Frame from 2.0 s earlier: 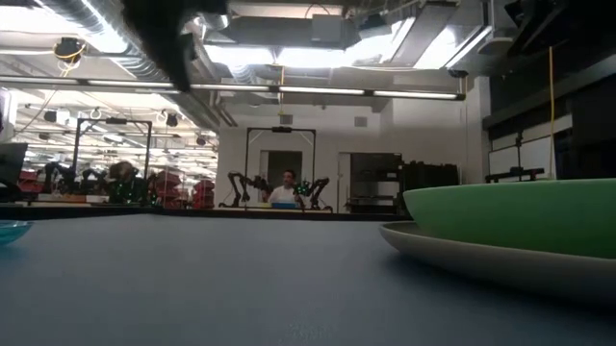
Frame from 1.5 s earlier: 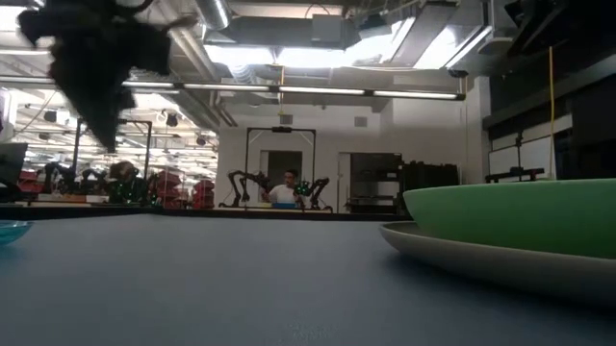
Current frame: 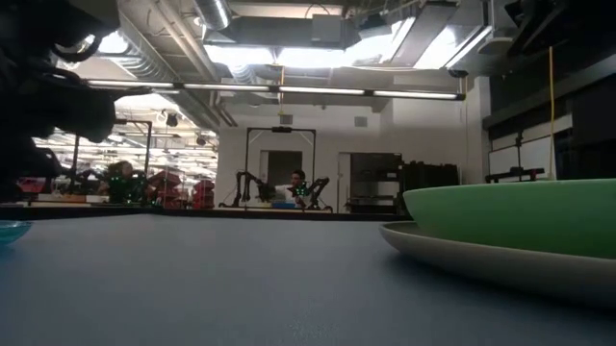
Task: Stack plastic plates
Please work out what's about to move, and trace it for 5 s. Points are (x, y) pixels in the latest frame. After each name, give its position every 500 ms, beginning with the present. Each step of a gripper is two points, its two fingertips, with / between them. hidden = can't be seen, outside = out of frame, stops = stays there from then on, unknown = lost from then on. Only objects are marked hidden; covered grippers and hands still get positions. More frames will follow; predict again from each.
translucent blue plastic plate: (10, 233) (8, 232) (7, 232) (6, 231) (3, 230) (3, 230) (3, 230) (4, 229) (5, 228) (23, 221) (107, 185)
robot's left gripper: outside outside outside outside outside outside outside outside outside outside (63, 191)/(63, 191)
robot's right gripper: (523, 54)/(511, 56) (523, 54)/(511, 56) (523, 54)/(511, 56) (523, 54)/(511, 56) (523, 54)/(511, 56) (523, 54)/(511, 55) (523, 54)/(511, 56) (523, 54)/(511, 56) (523, 54)/(511, 56) (523, 54)/(511, 56) (499, 34)/(489, 36)

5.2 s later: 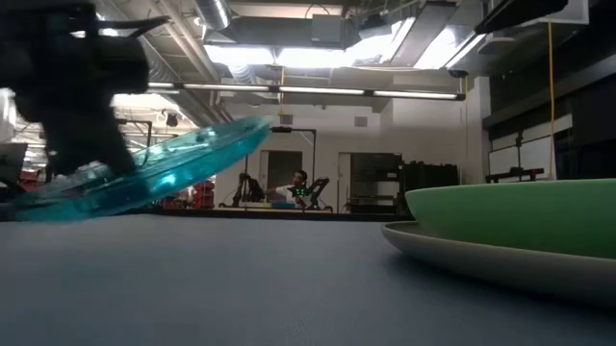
translucent blue plastic plate: (141, 171) (250, 136) (277, 114) (275, 109) (269, 113) (268, 116) (268, 118) (269, 117) (270, 117) (273, 117) (279, 123)
robot's left gripper: (130, 170)/(130, 170) (203, 147)/(203, 147) (224, 128)/(224, 128) (226, 120)/(226, 120) (222, 119)/(222, 119) (222, 122)/(222, 122) (222, 120)/(222, 120) (223, 119)/(223, 119) (225, 119)/(225, 119) (228, 122)/(228, 122) (231, 127)/(236, 123)
robot's right gripper: (486, 30)/(479, 32) (443, 33)/(441, 33) (403, 47)/(405, 45) (373, 71)/(375, 70) (336, 77)/(339, 78) (322, 80)/(325, 81) (314, 85)/(319, 86) (308, 99)/(313, 99) stops

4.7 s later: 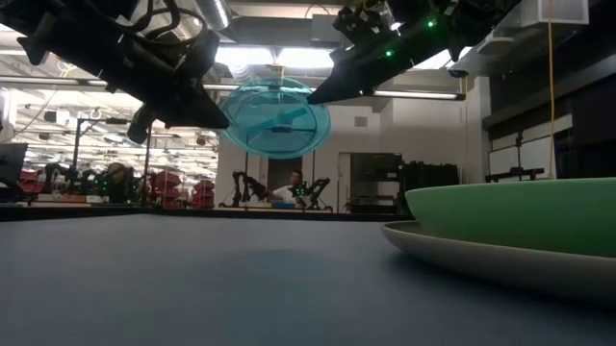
translucent blue plastic plate: (275, 118) (281, 126) (299, 140) (348, 118) (430, 107) (515, 86) (572, 69) (585, 113) (594, 137) (595, 134) (590, 156)
robot's left gripper: (230, 123)/(230, 123) (234, 131)/(240, 124) (235, 134)/(240, 126) (225, 145)/(229, 137) (223, 146)/(228, 139) stops
robot's right gripper: (309, 98)/(310, 98) (310, 100)/(310, 100) (320, 117)/(320, 117) (356, 94)/(356, 94) (409, 83)/(409, 83) (466, 88)/(466, 88) (514, 79)/(514, 79) (536, 118)/(536, 118) (554, 143)/(554, 143) (553, 142)/(552, 143) (571, 135)/(549, 144)

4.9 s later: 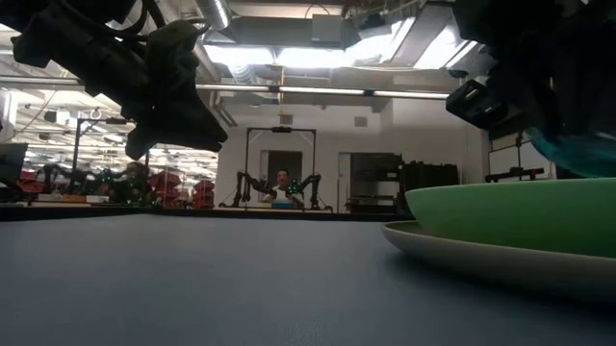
robot's left gripper: (222, 148)/(226, 141) (222, 148)/(226, 141) (222, 148)/(226, 141) (222, 149)/(226, 141) (258, 101)/(261, 94) (272, 74)/(273, 67) (231, 40)/(231, 39) (173, 22)/(173, 22) (143, 37)/(143, 37) (131, 26)/(131, 26) (143, 42)/(143, 42)
robot's right gripper: (567, 137)/(553, 143) (575, 133)/(545, 146) (575, 131)/(545, 144) (595, 120)/(564, 133) (567, 54)/(538, 66) (543, 7)/(521, 17) outside outside outside outside/(522, 3) (536, 27)/(522, 29)

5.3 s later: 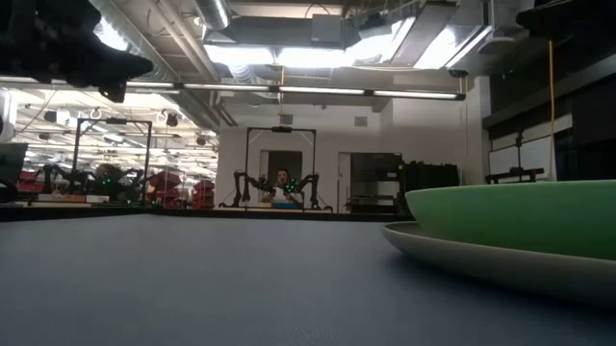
robot's left gripper: (152, 65)/(152, 65) (157, 83)/(157, 83) stops
robot's right gripper: (533, 17)/(521, 19) (525, 31)/(513, 31) (519, 55)/(507, 53) (505, 76)/(496, 72) (500, 84)/(493, 80) (492, 95)/(486, 89) (488, 107)/(480, 102) (490, 111)/(482, 107) (501, 92)/(492, 89) stops

